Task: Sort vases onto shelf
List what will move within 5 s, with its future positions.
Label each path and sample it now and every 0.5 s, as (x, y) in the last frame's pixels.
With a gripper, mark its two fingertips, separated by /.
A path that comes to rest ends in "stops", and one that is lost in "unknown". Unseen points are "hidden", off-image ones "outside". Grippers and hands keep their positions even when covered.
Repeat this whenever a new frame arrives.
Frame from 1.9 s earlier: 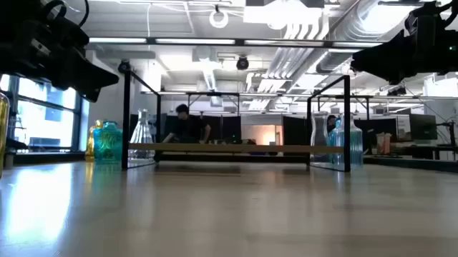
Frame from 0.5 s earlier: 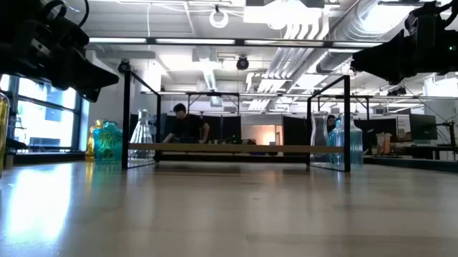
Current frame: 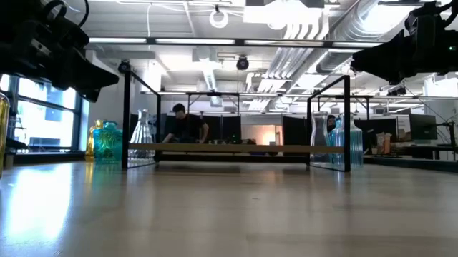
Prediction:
robot's left gripper: (119, 82)/(119, 82) (119, 82)/(119, 82) (119, 82)/(119, 82) (122, 84)/(122, 84) (125, 27)/(125, 27) outside outside outside outside outside outside

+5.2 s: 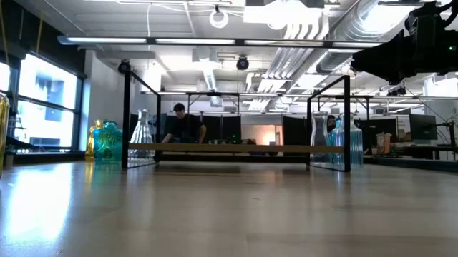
robot's left gripper: outside outside outside (112, 38)/(92, 18) (29, 56)/outside (19, 63)/outside (15, 85)/outside (11, 97)/outside outside outside (4, 120)/outside

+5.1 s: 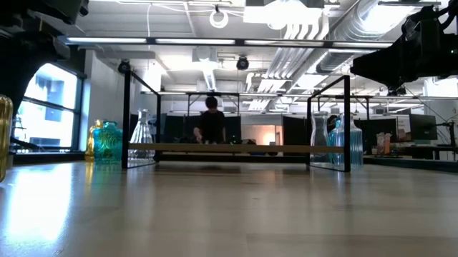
amber ribbed glass vase: (4, 136) (4, 136) (1, 129) (1, 122) (63, 98) (139, 74) (209, 63) (248, 69) (281, 79) (285, 93) (281, 104)
robot's left gripper: (4, 120)/outside (0, 119)/outside outside outside (74, 87)/(21, 75) (162, 69)/(141, 62) (216, 56)/(209, 53) (251, 63)/(248, 63) (280, 73)/(280, 74) (287, 93)/(286, 95) (284, 96)/(284, 95)

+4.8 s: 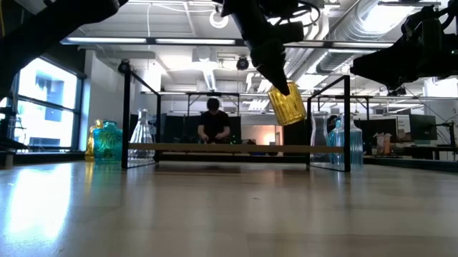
amber ribbed glass vase: (287, 101) (271, 109) (260, 119) stops
robot's left gripper: (287, 94)/(287, 94) (271, 103)/(271, 102) (261, 112)/(261, 111) (262, 113)/(262, 110) (268, 110)/(268, 109) (277, 93)/(277, 92) (269, 61)/(268, 57) (240, 74)/(240, 73) (224, 24)/(224, 24) (182, 13)/(182, 13) (199, 63)/(199, 63)
robot's right gripper: (353, 64)/(350, 70) (353, 64)/(350, 71) (353, 64)/(350, 70) (353, 64)/(350, 71) (354, 63)/(351, 69) (354, 63)/(351, 70) (354, 64)/(350, 71) (354, 64)/(350, 71) (354, 65)/(350, 72) (354, 65)/(350, 72) (355, 51)/(351, 58)

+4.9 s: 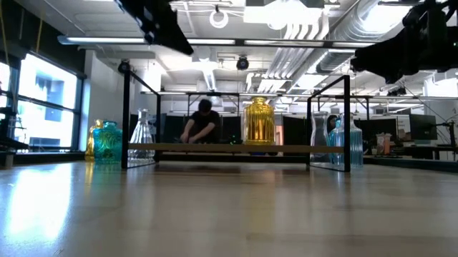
amber ribbed glass vase: (259, 122) (259, 122) (259, 122) (263, 122) (264, 122) (267, 122) (268, 122) (268, 122) (270, 122) (281, 123) (282, 123)
robot's left gripper: (195, 56)/(195, 56) (219, 94)/(219, 94) (234, 115)/(234, 115) (245, 111)/(245, 111) (246, 111)/(246, 111) (252, 108)/(252, 108) (257, 104)/(257, 104) (246, 113)/(246, 113) (251, 109)/(251, 109) (259, 120)/(259, 120) (258, 117)/(258, 117)
robot's right gripper: (355, 54)/(351, 61) (357, 39)/(353, 47) (357, 39)/(353, 47) (357, 43)/(353, 50) stops

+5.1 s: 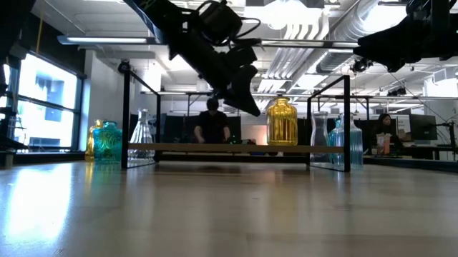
amber ribbed glass vase: (282, 123) (282, 123) (282, 123) (285, 123) (287, 123) (290, 123) (293, 123) stops
robot's left gripper: (260, 115)/(260, 115) (266, 112)/(266, 112) (267, 109)/(267, 109) (269, 106)/(269, 106) (277, 106)/(277, 106) (288, 101)/(288, 101) (292, 97)/(292, 97) (293, 99)/(293, 99) (290, 100)/(290, 100) (270, 113)/(270, 113) (273, 111)/(273, 111)

